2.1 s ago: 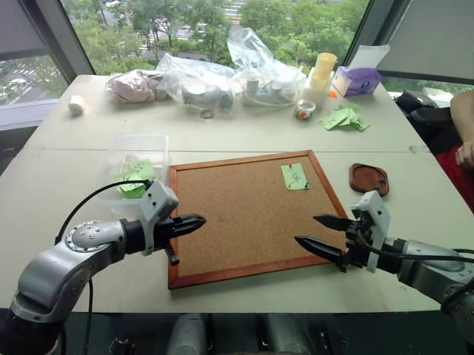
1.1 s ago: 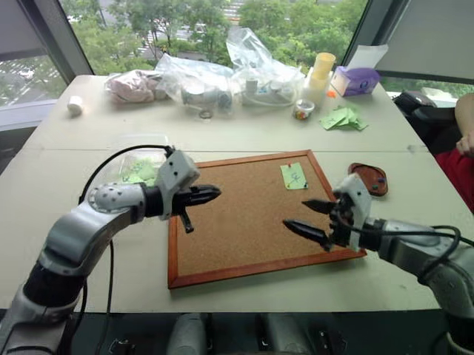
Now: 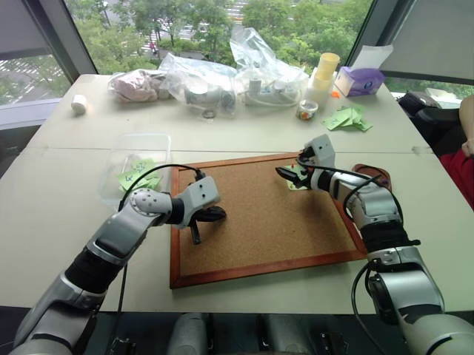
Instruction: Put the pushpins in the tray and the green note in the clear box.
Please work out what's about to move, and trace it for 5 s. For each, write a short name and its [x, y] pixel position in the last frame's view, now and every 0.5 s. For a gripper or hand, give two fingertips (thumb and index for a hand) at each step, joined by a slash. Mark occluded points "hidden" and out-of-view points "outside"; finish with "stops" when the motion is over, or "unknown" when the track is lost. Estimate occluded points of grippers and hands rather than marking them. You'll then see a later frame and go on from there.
red pushpin: [293, 166] [292, 164] [301, 159] [327, 149] [354, 166] [361, 172] [364, 176] hidden hidden hidden hidden
blue pushpin: hidden hidden hidden [304, 185] [305, 184] [305, 184] [305, 184] hidden [306, 183] [310, 178] [314, 172]
left gripper: [226, 215]/[225, 213] [225, 215]/[225, 213] [224, 216]/[223, 214] [220, 220]/[219, 217] [225, 221]/[225, 219] [229, 223]/[228, 221] [228, 224]/[228, 221] [227, 224]/[227, 222] stops
right gripper: [276, 168]/[298, 158] [285, 164]/[293, 160] [298, 157]/[301, 156] [324, 148]/[327, 146] [351, 165]/[354, 163] [357, 163]/[370, 163] [341, 163]/[369, 163] [295, 180]/[321, 170] [302, 180]/[307, 178] [306, 175]/[310, 173] [311, 169]/[315, 167]
human hand: [463, 148]/[467, 155] [461, 147]/[465, 155] [458, 145]/[462, 154] [454, 143]/[459, 151] [453, 143]/[458, 152] [452, 143]/[457, 151] stops

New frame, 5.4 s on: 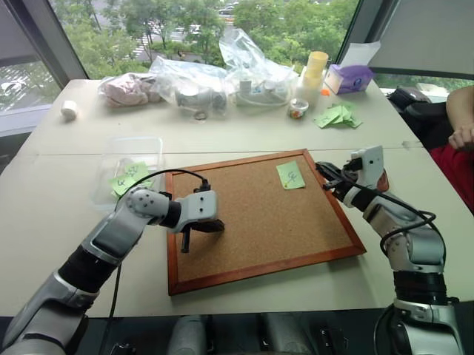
blue pushpin: [318, 166] hidden hidden hidden [364, 169] [364, 169] [361, 169] [364, 169] hidden hidden hidden
yellow pushpin: [285, 186] [286, 186] [286, 186] [286, 186] [286, 186] [286, 186] [289, 175] [293, 165] [294, 157] [291, 154] [287, 154]
green note: [291, 175] [292, 175] [292, 175] [292, 175] [292, 175] [292, 175] [295, 166] [298, 155] [300, 145] [297, 143] [293, 146]
left gripper: [224, 228]/[224, 226] [225, 226]/[224, 224] [224, 225]/[223, 223] [224, 224]/[223, 222] [224, 224]/[223, 222] [224, 224]/[224, 222] [221, 227]/[220, 225] [239, 202]/[233, 187] [274, 149]/[268, 144] [289, 136]/[284, 135] [296, 138]/[293, 136]
right gripper: [315, 164]/[318, 163] [326, 159]/[335, 154] [317, 164]/[334, 154] [308, 169]/[333, 155] [278, 188]/[299, 174] [281, 186]/[288, 182] [287, 174]/[290, 172] [291, 165]/[293, 163] [292, 157]/[295, 155] [290, 153]/[292, 152] [286, 154]/[288, 152]

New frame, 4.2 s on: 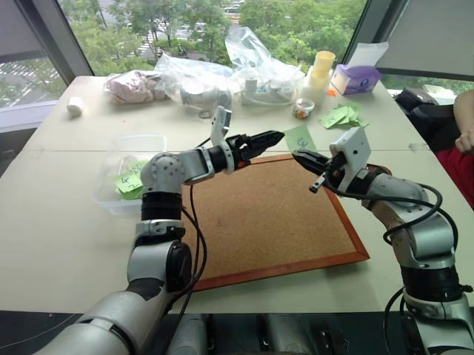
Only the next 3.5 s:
yellow pushpin: [293, 154] [290, 154] [288, 152] [323, 159] [367, 173] stops
green note: [300, 141] [295, 144] [289, 148] [275, 169] [264, 192] [264, 189] [218, 167] [139, 148]
left gripper: [284, 135]/[278, 134] [291, 137]/[288, 136] [294, 141]/[292, 139] [282, 165]/[281, 163] [275, 191]/[273, 188] [275, 189]/[273, 186] [226, 165]/[225, 162] [139, 145]/[141, 143]
right gripper: [292, 153]/[294, 152] [288, 154]/[290, 152] [286, 152]/[289, 150] [322, 158]/[324, 156] [365, 172]/[368, 169] [363, 167]/[378, 167] [322, 181]/[345, 172] [256, 228]/[263, 193]

